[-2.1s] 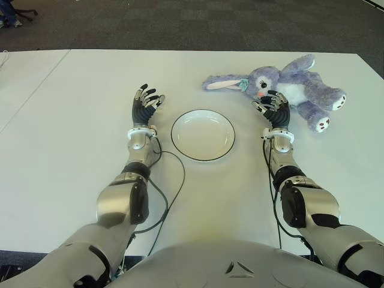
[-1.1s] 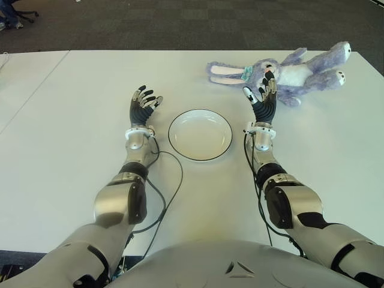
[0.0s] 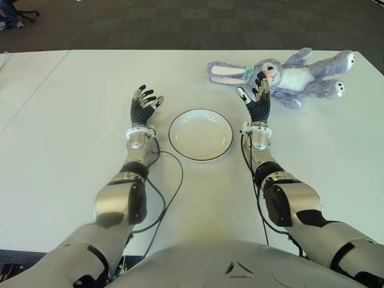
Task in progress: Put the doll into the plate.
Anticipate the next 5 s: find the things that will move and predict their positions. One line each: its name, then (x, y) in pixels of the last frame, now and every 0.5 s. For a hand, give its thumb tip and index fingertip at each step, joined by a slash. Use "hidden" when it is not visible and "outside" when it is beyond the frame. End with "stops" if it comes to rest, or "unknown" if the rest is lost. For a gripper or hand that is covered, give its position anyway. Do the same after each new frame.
purple plush rabbit doll: (287, 77) (288, 77) (289, 77) (289, 77) (292, 77) (299, 77) (306, 79) (311, 76) (306, 74) stops
white plate with dark rim: (201, 134) (201, 134) (201, 134) (201, 134) (201, 134) (201, 134) (201, 134) (201, 134) (201, 134) (192, 144) (187, 152)
right robot hand: (238, 89)/(260, 73) (244, 80)/(266, 62) (250, 82)/(270, 60) (257, 85)/(273, 61) (264, 102)/(278, 71) (275, 110)/(284, 77) (286, 111)/(294, 80) (305, 104)/(307, 83) (286, 103)/(293, 76) (247, 141)/(240, 114) (224, 168)/(208, 141)

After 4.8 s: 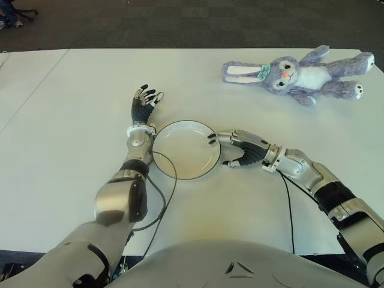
right robot hand: (223, 163)/(208, 137) (225, 172)/(209, 143) (225, 174)/(209, 142) (231, 147)/(221, 112) (251, 79)/(258, 37) (265, 52)/(281, 6) (272, 54)/(287, 13) (287, 70)/(298, 37) (298, 89)/(307, 61) (299, 99)/(308, 74) (297, 106)/(307, 83)

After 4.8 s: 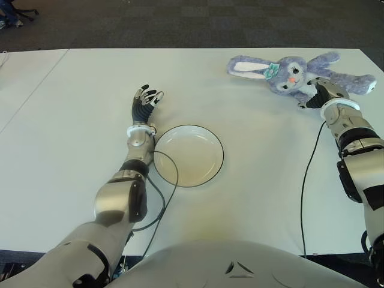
purple plush rabbit doll: (307, 78) (305, 79) (295, 80) (274, 81) (266, 82) (261, 82) (257, 83) stops
right robot hand: (299, 105)/(308, 83) (295, 106)/(306, 84) (285, 110)/(296, 87) (264, 113)/(273, 89) (254, 122)/(258, 96) (246, 132)/(244, 104) (240, 139)/(233, 111) (239, 126)/(235, 91) (238, 110)/(238, 66) (237, 94)/(241, 41) (242, 85)/(249, 32)

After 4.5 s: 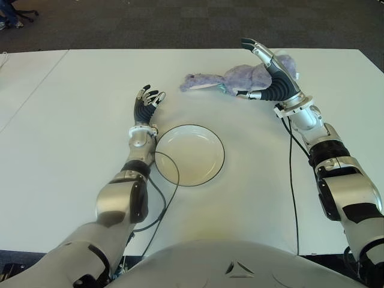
right robot hand: (237, 94)/(241, 41) (242, 85)/(249, 32) (247, 76)/(256, 22) (267, 54)/(284, 7) (291, 45)/(315, 9) (304, 55)/(328, 26) (314, 71)/(333, 50) (300, 85)/(315, 66) (291, 91)/(304, 72) (291, 90)/(304, 71) (290, 94)/(301, 75)

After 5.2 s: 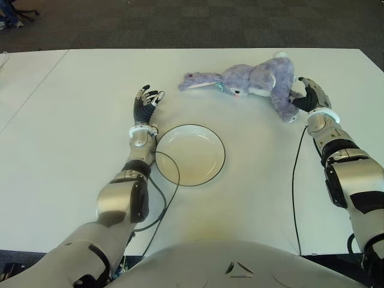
purple plush rabbit doll: (253, 84) (243, 87) (231, 93) (221, 99) (216, 104) (213, 108) (213, 109) (214, 108) (216, 106) (217, 104) (217, 101)
right robot hand: (289, 98)/(299, 79) (278, 106)/(286, 89) (268, 112)/(274, 95) (260, 114)/(265, 98) (256, 118)/(260, 102) (252, 122)/(256, 106) (253, 123)/(257, 107) (255, 121)/(258, 106) (257, 119)/(261, 104) (258, 116)/(262, 101) (260, 106)/(260, 91)

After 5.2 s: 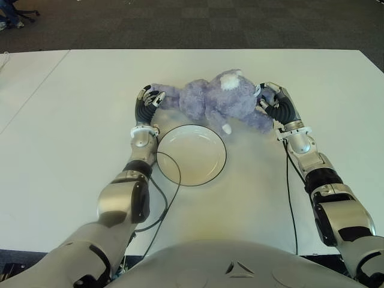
purple plush rabbit doll: (217, 100) (220, 105) (219, 106) (218, 106) (214, 107) (210, 107) (211, 107) (214, 105) (220, 102) (223, 95) (223, 92)
white plate with dark rim: (191, 155) (200, 155) stops
left robot hand: (164, 93)/(150, 86) (184, 106)/(167, 83) (186, 108)/(181, 82) (186, 111)/(190, 81) (177, 111)/(183, 86) (169, 109)/(181, 85) (170, 108)/(181, 87) (174, 106)/(183, 89) (182, 105)/(186, 93) (186, 100)/(187, 92) (184, 98)/(186, 89)
right robot hand: (260, 101)/(258, 86) (259, 106)/(256, 90) (258, 108)/(254, 91) (255, 110)/(251, 91) (252, 108)/(248, 93) (248, 108)/(244, 95) (249, 107)/(246, 94) (252, 105)/(250, 92) (257, 102)/(257, 87) (261, 97)/(262, 83) (262, 94)/(263, 80)

